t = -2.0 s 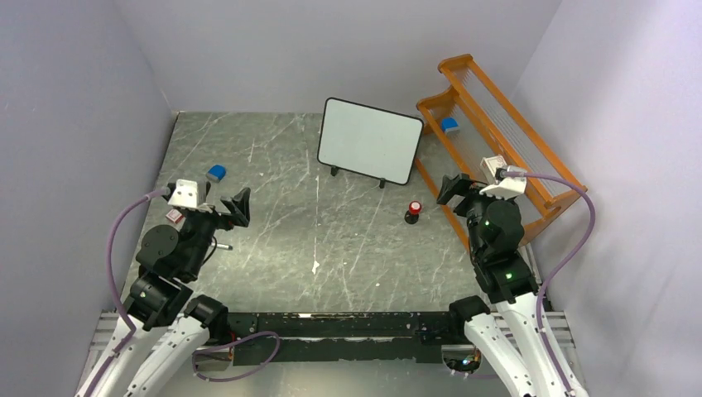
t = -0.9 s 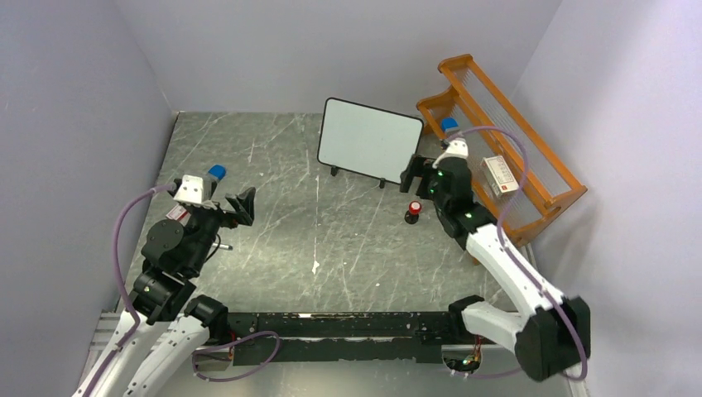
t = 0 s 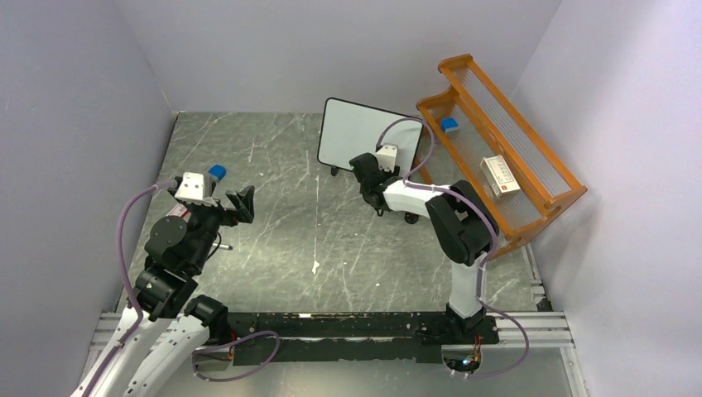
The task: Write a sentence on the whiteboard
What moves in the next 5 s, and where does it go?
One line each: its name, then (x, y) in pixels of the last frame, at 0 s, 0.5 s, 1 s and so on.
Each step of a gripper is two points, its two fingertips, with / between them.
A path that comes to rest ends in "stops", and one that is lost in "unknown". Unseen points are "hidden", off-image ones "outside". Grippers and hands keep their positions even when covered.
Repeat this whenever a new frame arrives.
black-framed whiteboard: (370, 141) (369, 141) (367, 147) (358, 174) (341, 193) (339, 199) stops
robot's left gripper: (215, 181)/(251, 184) (216, 180)/(252, 184) (218, 180)/(254, 185) (219, 180)/(255, 185) (220, 182)/(256, 187) (219, 183)/(254, 187) (211, 183)/(247, 183) (217, 194)/(251, 186) (201, 225)/(230, 207) (204, 246)/(218, 232) (209, 248)/(218, 239)
robot's right gripper: (372, 185)/(388, 188) (377, 183)/(384, 184) (381, 188)/(384, 188) (379, 217)/(382, 216) (370, 229)/(373, 228) (371, 231)/(376, 230) (366, 224)/(391, 217) (381, 195)/(413, 198) (384, 199)/(416, 199) stops

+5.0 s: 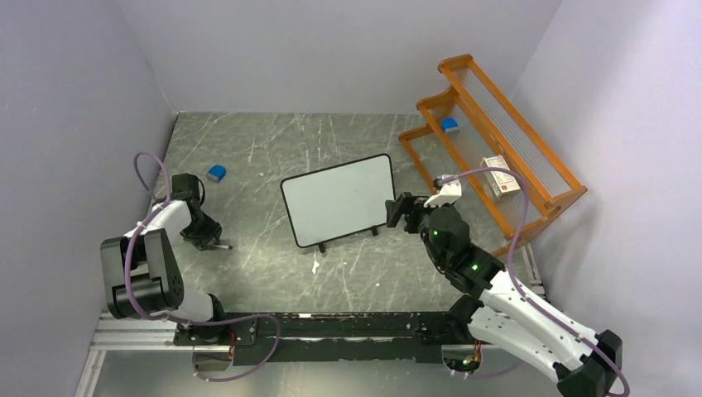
white marker pen: (216, 246) (220, 242) (225, 219) (238, 184) (273, 169) (310, 177) (317, 177) (319, 180) (320, 188) (327, 193) (340, 203)
blue marker cap: hidden hidden (214, 206) (224, 169) (258, 148) (296, 156) (304, 159) (304, 164) (302, 174) (307, 182) (319, 197)
robot's left gripper: (209, 248)/(217, 240) (218, 240)/(219, 239) (224, 218)/(225, 217) (237, 184)/(238, 183) (271, 163)/(272, 162) (316, 180)/(316, 179) (322, 180)/(322, 180) (326, 183)/(326, 182) (298, 182)/(320, 175) (275, 176)/(307, 194) (303, 188)/(324, 216)
robot's right gripper: (388, 201)/(420, 201) (385, 203)/(416, 202) (370, 210)/(399, 202) (346, 208)/(372, 196) (327, 201)/(351, 187) (322, 196)/(341, 184) (322, 191)/(331, 186) (327, 189)/(329, 188) (326, 199)/(328, 197) (337, 198)/(339, 197) (349, 210)/(350, 208)

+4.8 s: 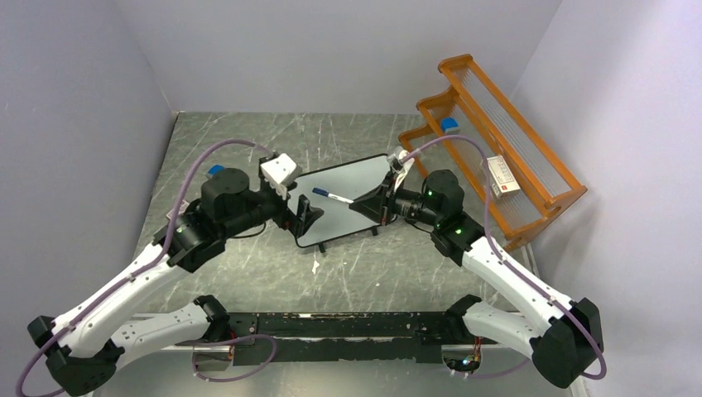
white marker pen: (341, 198) (337, 212) (335, 217) (333, 221) (330, 224) (329, 224) (329, 223) (333, 220) (344, 212) (355, 194) (359, 191)
blue marker cap: (320, 192) (315, 208) (313, 215) hidden hidden hidden hidden (308, 220) hidden hidden hidden
robot's left gripper: (298, 184)/(322, 210) (307, 190)/(317, 215) (317, 210)/(319, 228) (319, 222)/(319, 226) (318, 228)/(318, 231) (319, 228)/(319, 230) (320, 226)/(319, 229) (316, 225)/(316, 228) (302, 205)/(303, 207) (265, 186)/(268, 186) (246, 207)/(249, 207)
robot's right gripper: (350, 204)/(351, 202) (348, 217)/(349, 215) (347, 220)/(347, 217) (344, 222)/(345, 220) (341, 226)/(341, 221) (337, 226)/(337, 221) (337, 224)/(337, 222) (342, 223)/(342, 220) (355, 215)/(355, 212) (365, 197)/(366, 195) (368, 194)/(370, 192)

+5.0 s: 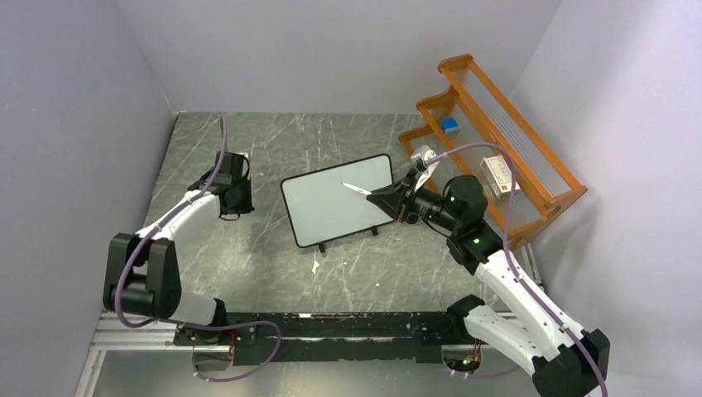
white marker pen: (360, 191) (360, 192) (357, 195) (348, 202) (343, 206) (340, 205) (336, 209) (332, 214) (330, 216) (325, 221) (323, 224)
robot's left gripper: (245, 208)/(248, 208) (243, 218)/(248, 217) (234, 204)/(257, 202) (258, 185)/(278, 186) (281, 186)/(293, 185) (287, 187)/(292, 187) (287, 198)/(290, 199) (288, 193)/(292, 195) (293, 195)/(295, 196) (295, 202)/(296, 203) (294, 204)/(295, 204)
robot's right gripper: (369, 194)/(370, 192) (369, 195)/(370, 193) (363, 200)/(365, 198) (352, 205)/(354, 203) (347, 209)/(349, 207) (344, 207)/(346, 204) (340, 212)/(342, 210) (335, 217)/(337, 214) (333, 217)/(335, 215) (326, 223)/(328, 221) (325, 227)/(327, 225)

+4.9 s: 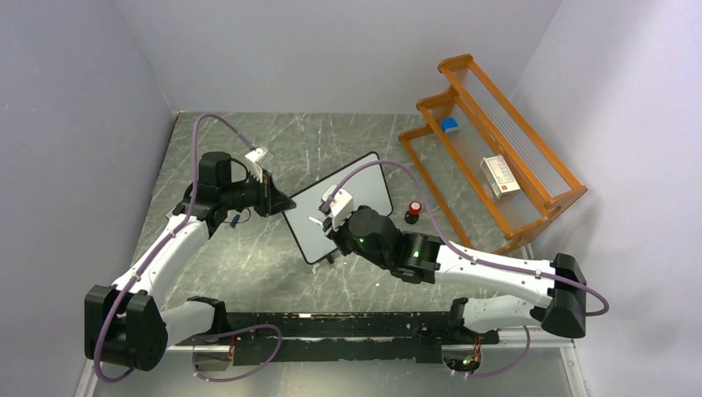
white marker pen: (324, 224) (321, 226) (312, 226) (307, 228) (303, 229) (303, 229) (300, 229) (299, 230) (301, 232) stops
robot's right gripper: (325, 227)/(327, 224) (322, 229)/(324, 226) (311, 226)/(313, 224) (305, 225)/(307, 223) (305, 224)/(307, 221) (303, 223)/(306, 220) (302, 223)/(304, 220) (304, 225)/(307, 223) (307, 231)/(310, 228) (309, 234)/(312, 232) (308, 223)/(311, 220)

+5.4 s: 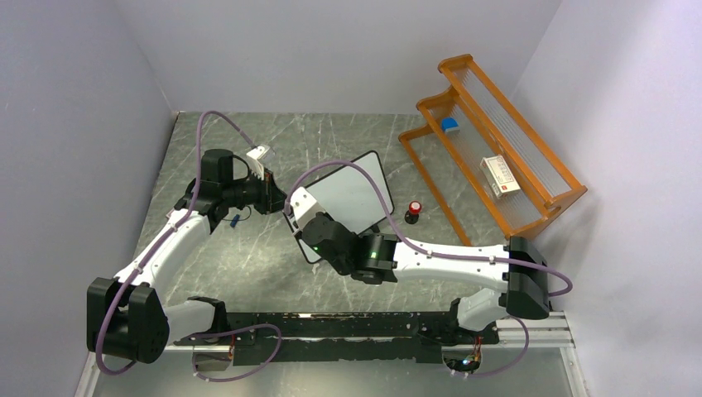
robot's right gripper: (309, 221)/(311, 219) (309, 222)/(311, 219) (309, 219)/(311, 217) (308, 221)/(310, 219) (308, 226)/(310, 224) (308, 229)/(310, 226) (310, 228)/(312, 226) (312, 230)/(314, 228) (315, 231)/(317, 229) (320, 232)/(323, 230) (318, 226)/(321, 224)

